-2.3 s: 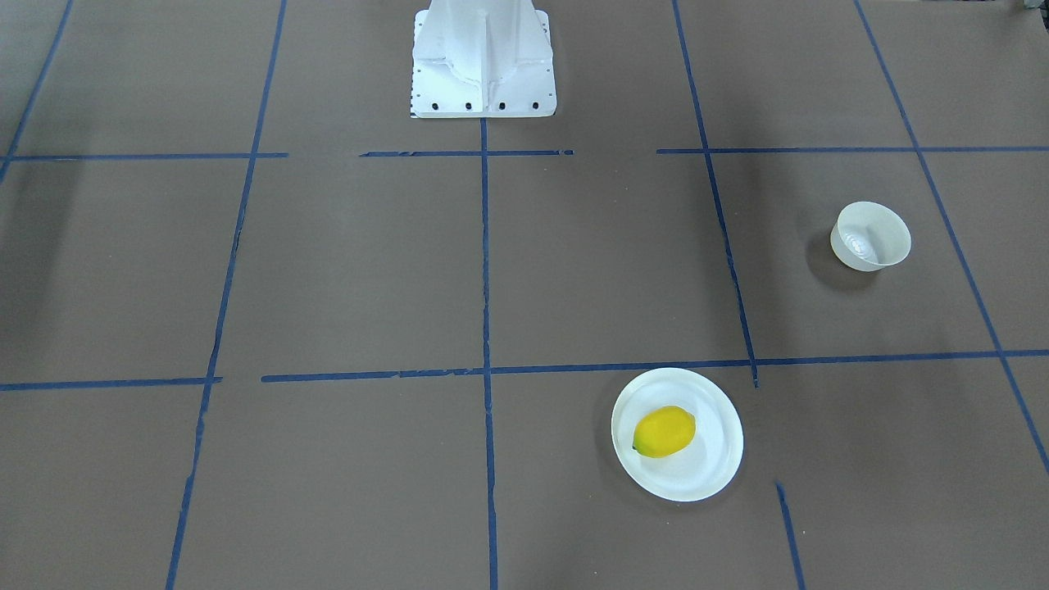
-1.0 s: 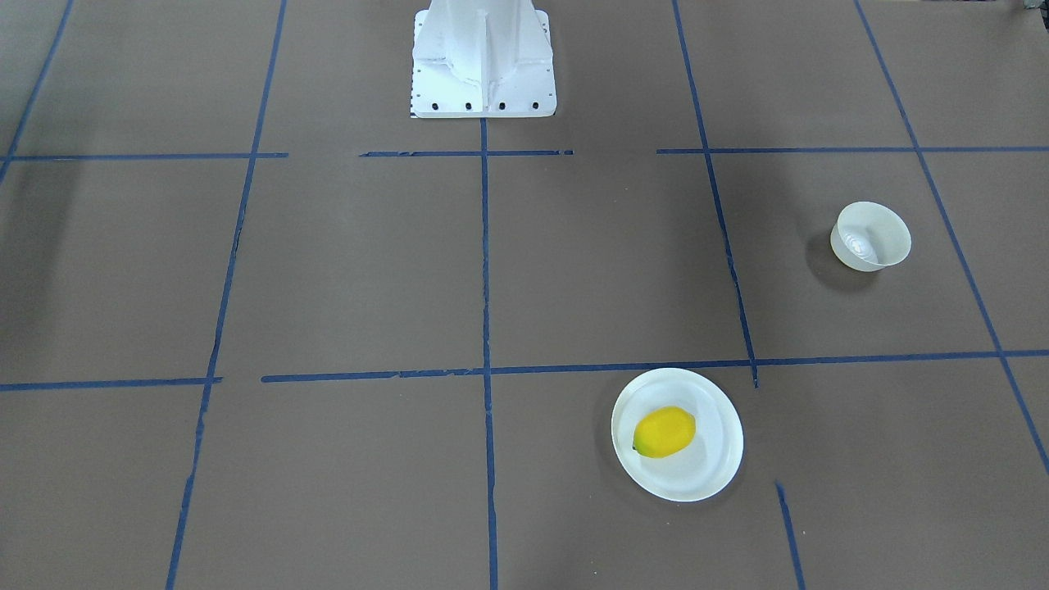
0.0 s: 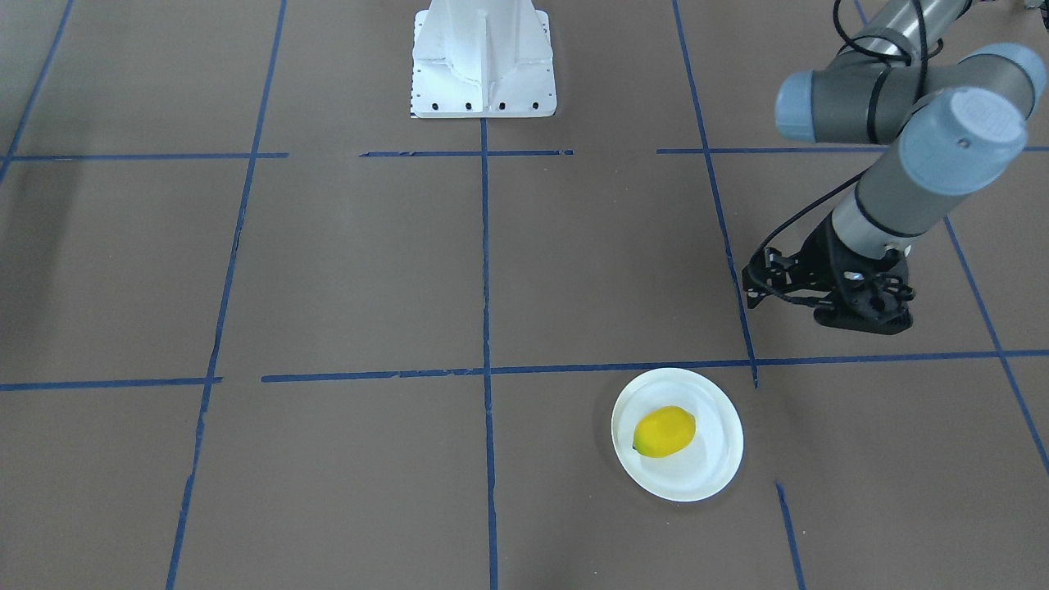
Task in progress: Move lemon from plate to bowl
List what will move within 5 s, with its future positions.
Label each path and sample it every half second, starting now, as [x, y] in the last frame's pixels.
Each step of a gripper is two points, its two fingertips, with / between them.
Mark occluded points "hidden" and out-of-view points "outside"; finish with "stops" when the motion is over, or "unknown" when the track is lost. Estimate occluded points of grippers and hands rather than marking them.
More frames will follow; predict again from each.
yellow lemon: [664, 431] [664, 431] [664, 431] [664, 432] [664, 436] [668, 439] [676, 442] [685, 444] [718, 413] [792, 325] [855, 261]
robot's left gripper: [820, 312]/[754, 303] [745, 372]/[680, 365] [710, 427]/[647, 420] [702, 429]/[640, 420] [699, 436]/[638, 427] [691, 440]/[631, 431] [684, 440]/[635, 433] [696, 448]/[645, 440] [743, 413]/[691, 406] [816, 328]/[765, 322] [888, 246]/[840, 244]

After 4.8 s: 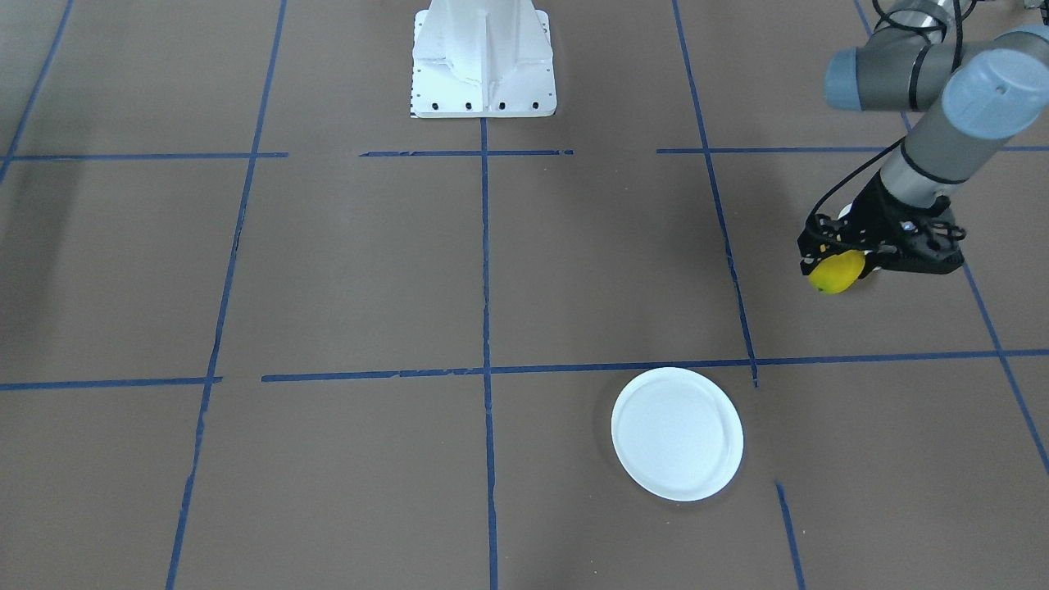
yellow lemon: [838, 272] [881, 245] [910, 226] [906, 227] [901, 228] [893, 235] [886, 241] stops
robot's left gripper: [860, 271]/[811, 268] [914, 229]/[868, 228] [926, 233]/[882, 233] [923, 233]/[879, 233] [917, 233]/[873, 232] [914, 228]/[862, 224] [927, 228]/[873, 216] [1039, 245]/[972, 231] outside outside outside

